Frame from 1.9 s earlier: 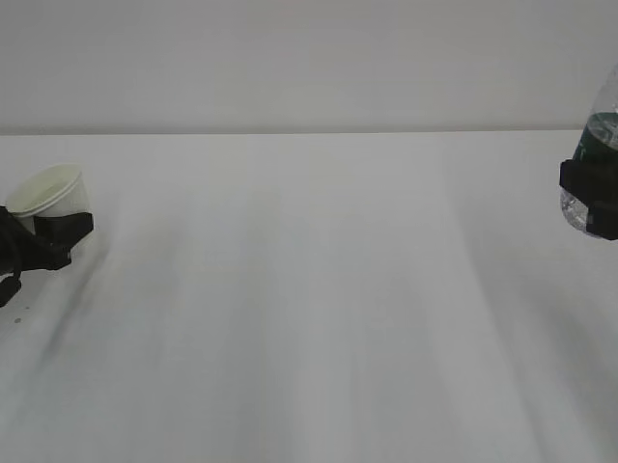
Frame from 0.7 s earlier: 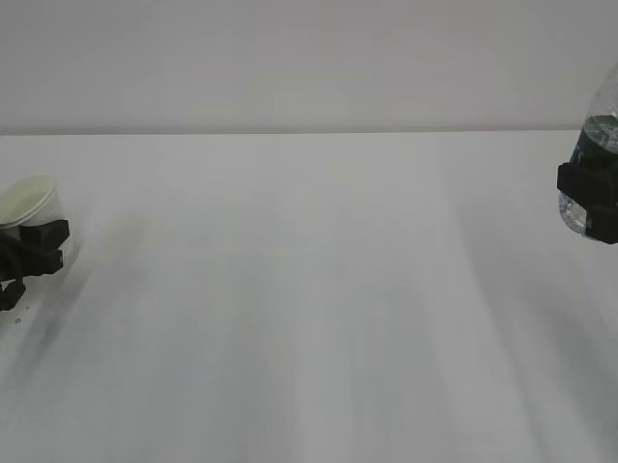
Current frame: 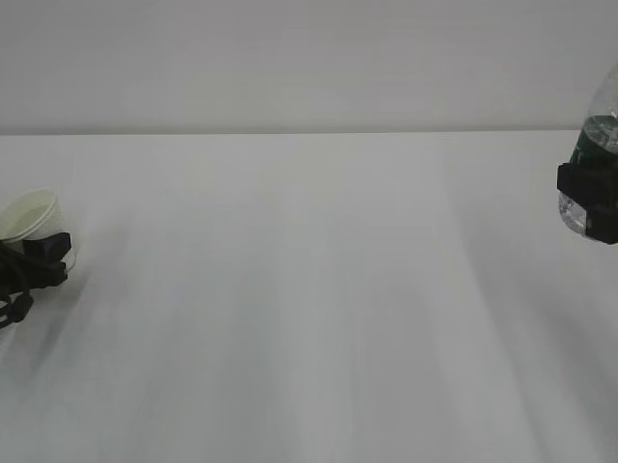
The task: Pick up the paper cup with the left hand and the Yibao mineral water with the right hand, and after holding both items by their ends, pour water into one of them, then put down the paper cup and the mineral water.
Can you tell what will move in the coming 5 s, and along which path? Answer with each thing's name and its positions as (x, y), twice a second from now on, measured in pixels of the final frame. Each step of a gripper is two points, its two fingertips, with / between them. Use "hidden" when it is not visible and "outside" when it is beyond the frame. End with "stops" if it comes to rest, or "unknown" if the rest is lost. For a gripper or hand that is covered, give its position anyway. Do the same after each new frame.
robot's left gripper: (41, 235)/(70, 238) (43, 236)/(80, 240) (42, 236)/(83, 241) (41, 230)/(82, 236) (36, 237)/(84, 243) (21, 250)/(72, 254) (13, 262)/(62, 266) (21, 242)/(67, 251) (32, 210)/(76, 223) (27, 183)/(71, 197) (2, 134)/(49, 151)

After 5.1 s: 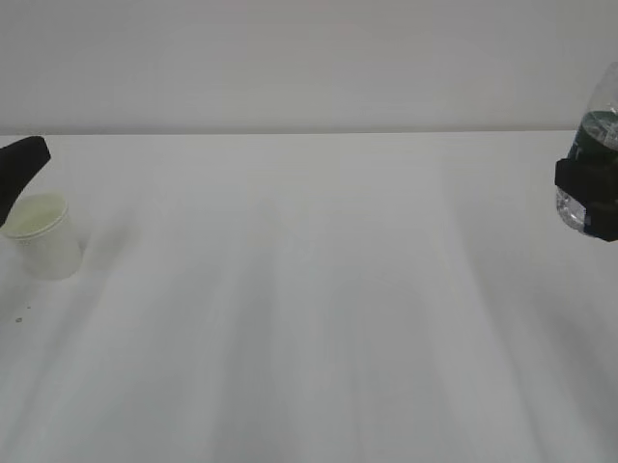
clear water bottle with green label: (594, 154) (598, 181) (591, 198) (585, 207) (577, 213) (571, 221) (573, 225) (569, 232) (562, 238) (557, 216) (546, 211)
robot's left gripper: outside/(43, 140) outside/(25, 112) outside/(25, 112) outside/(24, 112) outside/(24, 112) outside/(4, 95) outside outside outside stops
robot's right gripper: (562, 174)/(600, 162) (570, 198)/(608, 191) (558, 219)/(595, 214) (549, 231)/(585, 227) (534, 245)/(567, 242) (529, 251)/(563, 249) (537, 253)/(572, 250) (532, 260)/(565, 258) (525, 266)/(558, 264) (521, 241)/(553, 239) (512, 233)/(543, 231)

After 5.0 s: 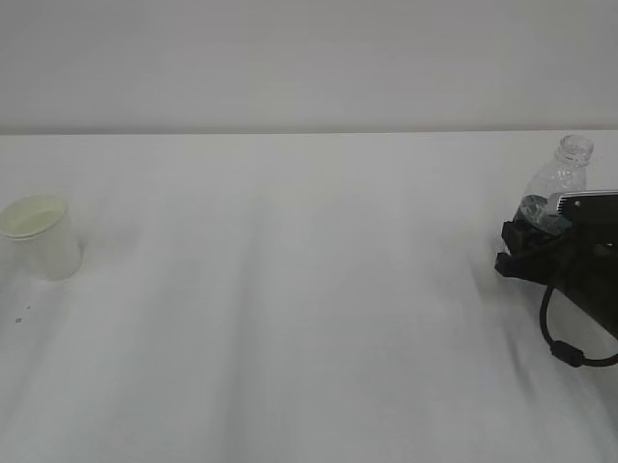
robot's left gripper: outside outside outside outside outside outside outside/(2, 117) outside outside outside outside
robot's right gripper: (512, 233)/(543, 231) (510, 234)/(541, 230) (507, 234)/(544, 229) (504, 233)/(553, 227) (510, 226)/(561, 220) (517, 230)/(569, 224) (520, 240)/(572, 232) (529, 239)/(583, 231) (541, 234)/(598, 226) (555, 227)/(614, 220) (568, 219)/outside

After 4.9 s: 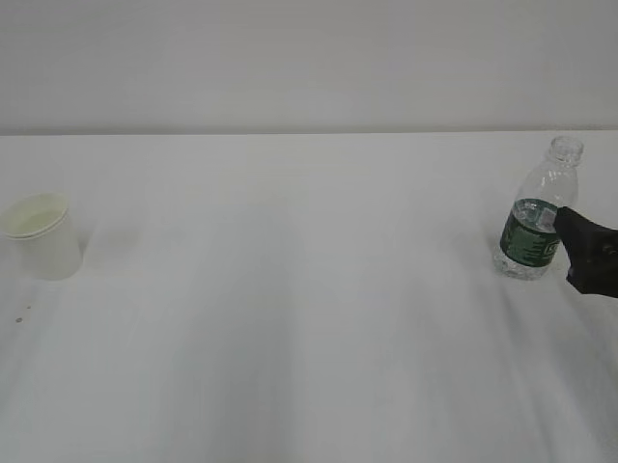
robot's right gripper: (565, 221)/outside (579, 199)/outside (590, 188)/outside (610, 180)/outside outside outside outside outside outside outside outside

